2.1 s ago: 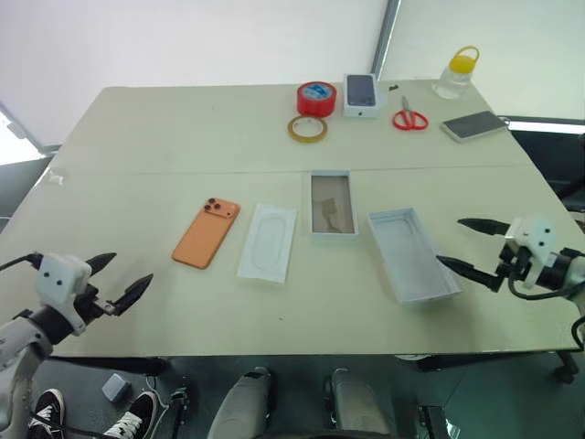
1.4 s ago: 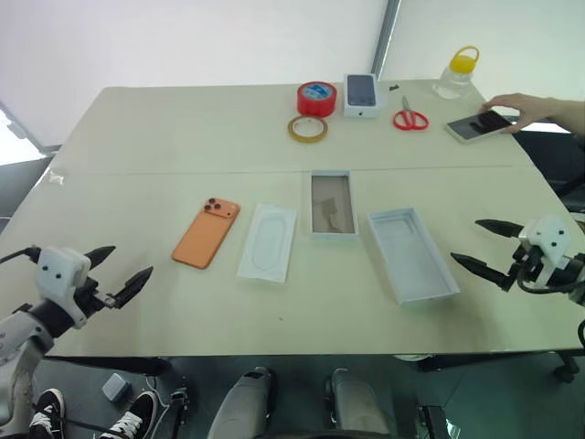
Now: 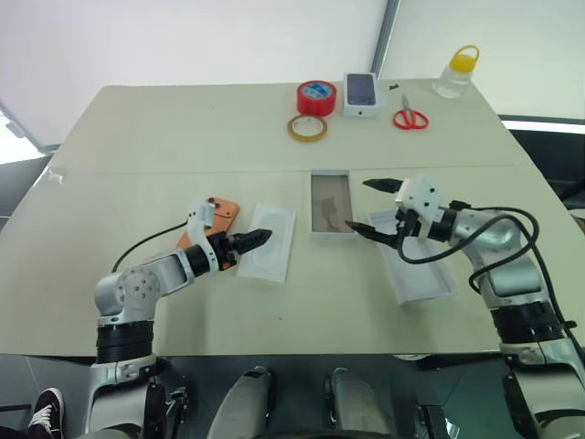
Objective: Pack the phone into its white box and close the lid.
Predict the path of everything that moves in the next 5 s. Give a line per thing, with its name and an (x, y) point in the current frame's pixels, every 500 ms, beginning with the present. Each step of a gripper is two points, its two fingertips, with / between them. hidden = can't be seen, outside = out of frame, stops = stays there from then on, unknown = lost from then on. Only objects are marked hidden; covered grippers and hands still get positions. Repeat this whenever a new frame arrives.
white insert tray: (268, 243) (273, 243) (275, 238) (260, 214) (263, 192) (280, 207) (293, 228) (300, 238) stops
white box base with brown interior: (333, 205) (331, 204) (331, 204) (330, 207) (313, 222) (299, 241) stops
left gripper: (269, 232)/(272, 231) (265, 236)/(268, 235) (257, 237)/(260, 235) (241, 215)/(244, 212) (242, 194)/(245, 190) (259, 210)/(262, 206) (273, 223)/(276, 220) (271, 221)/(275, 218) (243, 218)/(248, 215) (214, 223)/(218, 220) (185, 228)/(188, 225)
right gripper: (362, 183)/(345, 221) (351, 188)/(337, 229) (338, 203)/(328, 239) (322, 226)/(317, 244) (306, 247)/(302, 258) (304, 253)/(301, 280) (345, 238)/(341, 265) (330, 226)/(326, 243) (297, 220)/(297, 223) (272, 217)/(271, 219) (247, 213)/(246, 216)

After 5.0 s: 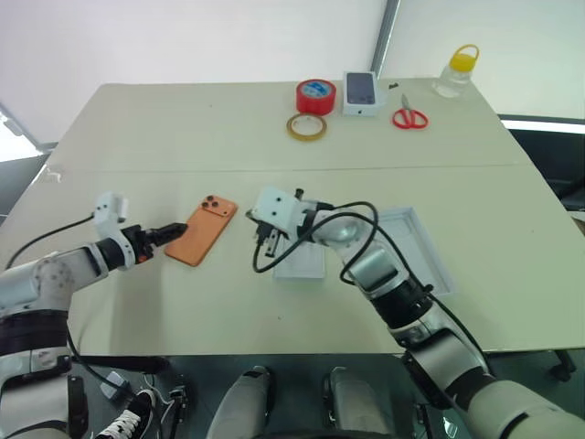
orange phone: (201, 230) (208, 234) (216, 236) (218, 234) (216, 235) (217, 231) (217, 231) (214, 221) (220, 214) (235, 184) (245, 206)
white insert tray: (300, 239) (298, 239) (294, 239) (293, 239) (292, 239) (291, 240) (289, 240) (288, 239) (286, 237) (261, 230) (268, 229)
white box base with brown interior: (300, 241) (298, 241) (294, 241) (293, 241) (292, 241) (291, 241) (289, 241) (288, 241) (286, 239) (261, 231) (268, 230)
left gripper: (185, 228)/(188, 225) (200, 234)/(206, 232) (209, 235)/(215, 231) (218, 239)/(228, 235) (219, 241)/(226, 238) (221, 244)/(226, 241) (223, 242)/(227, 238) (222, 231)/(225, 228) (229, 225)/(232, 221) (244, 197)/(248, 192) (252, 219)/(256, 215)
right gripper: (247, 213)/(246, 216) (240, 222)/(239, 225) (237, 231)/(236, 234) (236, 232)/(235, 236) (235, 233)/(234, 237) (234, 234)/(233, 238) (251, 234)/(251, 244) (283, 261)/(284, 286) (281, 272)/(281, 280) (260, 262)/(259, 267) (273, 252)/(271, 281)

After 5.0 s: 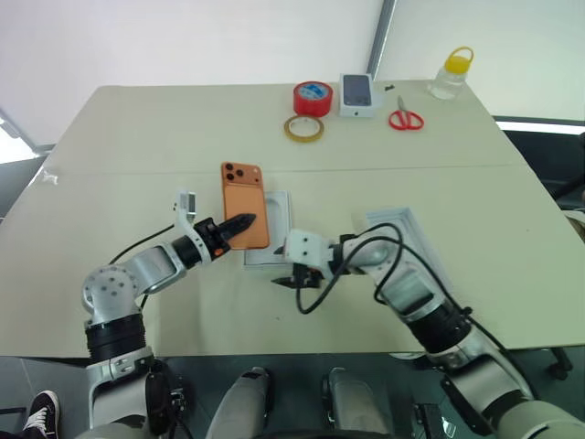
orange phone: (245, 206) (258, 216) (267, 224) (265, 227) (264, 229) (263, 229) (277, 232) (314, 240) (338, 247) stops
white insert tray: (268, 229) (268, 229) (267, 229) (265, 229) (264, 230) (263, 230) (277, 232) (314, 241) (338, 248) stops
white box base with brown interior: (268, 230) (268, 230) (267, 231) (265, 231) (264, 231) (263, 231) (277, 234) (314, 243) (338, 249) stops
white box lid with orange phone picture: (408, 254) (408, 254) (408, 254) (408, 254) (408, 254) (408, 254) (414, 256) (422, 260) (426, 260) (429, 257) (437, 257)
left gripper: (252, 219)/(256, 215) (263, 222)/(267, 219) (270, 224)/(275, 221) (262, 231)/(267, 228) (252, 233)/(256, 230) (234, 227)/(236, 223) (246, 231)/(248, 227) (287, 245)/(288, 241) (310, 250)/(312, 246) (298, 245)/(300, 242) (264, 224)/(276, 232)
right gripper: (273, 252)/(271, 281) (290, 238)/(286, 267) (297, 233)/(293, 261) (293, 231)/(289, 260) (292, 228)/(289, 251) (292, 222)/(291, 230) (303, 225)/(302, 228) (339, 235)/(338, 239) (364, 242)/(363, 245) (371, 237)/(370, 241) (393, 218)/(379, 230)

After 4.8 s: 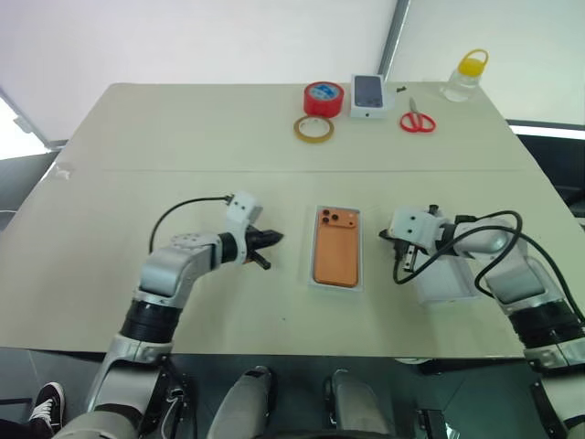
white box lid with orange phone picture: (436, 257) (440, 258) (437, 257) (436, 256) (436, 256) (429, 249) (390, 193) (331, 162) (298, 204) (285, 224) (281, 221)
left gripper: (281, 238)/(283, 235) (239, 204)/(264, 228) (234, 212)/(254, 246) (234, 214)/(252, 253) (239, 217)/(258, 255) (238, 216)/(259, 253) (237, 205)/(259, 240) (232, 197)/(257, 230) (234, 192)/(261, 224) (238, 196)/(265, 225) (244, 207)/(262, 227)
right gripper: (380, 232)/(379, 235) (411, 196)/(378, 223) (405, 228)/(386, 247) (397, 262)/(387, 269) (399, 264)/(394, 267) (402, 263)/(398, 266) (367, 200)/(363, 203) (323, 163)/(320, 162) (291, 205)/(287, 203) (280, 223)/(276, 221) (278, 214)/(274, 213)

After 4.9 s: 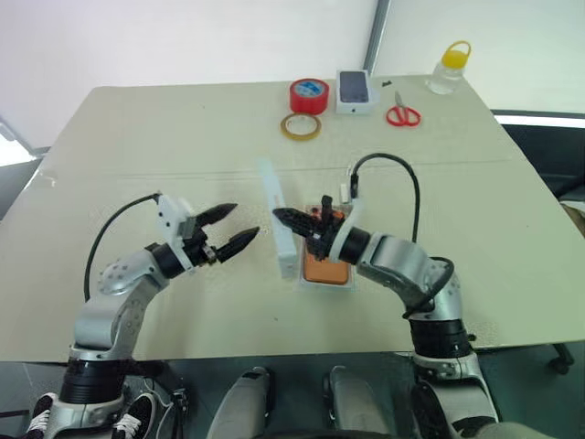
white box base with brown interior: (326, 246) (326, 246) (326, 246) (330, 247) (332, 248) (334, 248) stops
white box lid with orange phone picture: (279, 219) (288, 230) (295, 233) (309, 242) (314, 245) (315, 245) (320, 241) (327, 240) (333, 240) (336, 240) (339, 241)
left gripper: (238, 204)/(260, 228) (270, 220)/(273, 224) (285, 216)/(290, 219) (301, 217)/(305, 221) (284, 225)/(288, 229) (278, 238)/(281, 242) (291, 237)/(294, 242) (298, 233)/(301, 237) (303, 231)/(306, 235) (307, 230)/(310, 235) (309, 231)/(312, 236)
right gripper: (276, 213)/(272, 211) (283, 219)/(280, 218) (306, 237)/(293, 211) (360, 224)/(354, 215) (369, 221)/(366, 221) (349, 228)/(346, 230) (348, 231)/(346, 232) (356, 231)/(354, 234) (362, 234)/(361, 237) (366, 236)/(364, 239) (369, 238)/(367, 240)

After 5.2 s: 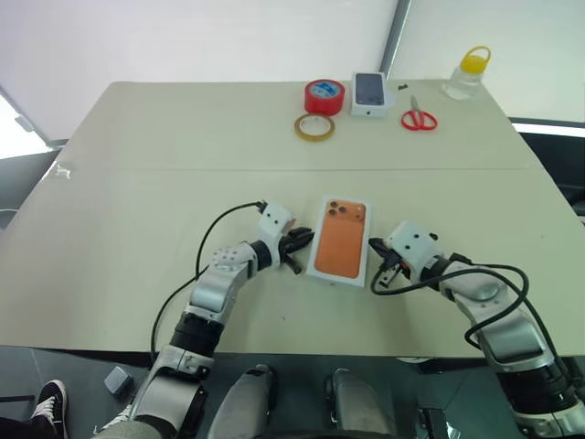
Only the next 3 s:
left gripper: (312, 230)/(314, 234) (309, 233)/(312, 238) (308, 229)/(311, 233) (300, 219)/(303, 223) (305, 213)/(310, 217) (312, 209)/(315, 212) (326, 244)/(330, 250)
right gripper: (370, 239)/(368, 241) (367, 240)/(366, 242) (367, 230)/(365, 233) (367, 202)/(365, 204) (324, 203)/(322, 206) (333, 205)/(331, 208) (343, 205)/(341, 208)

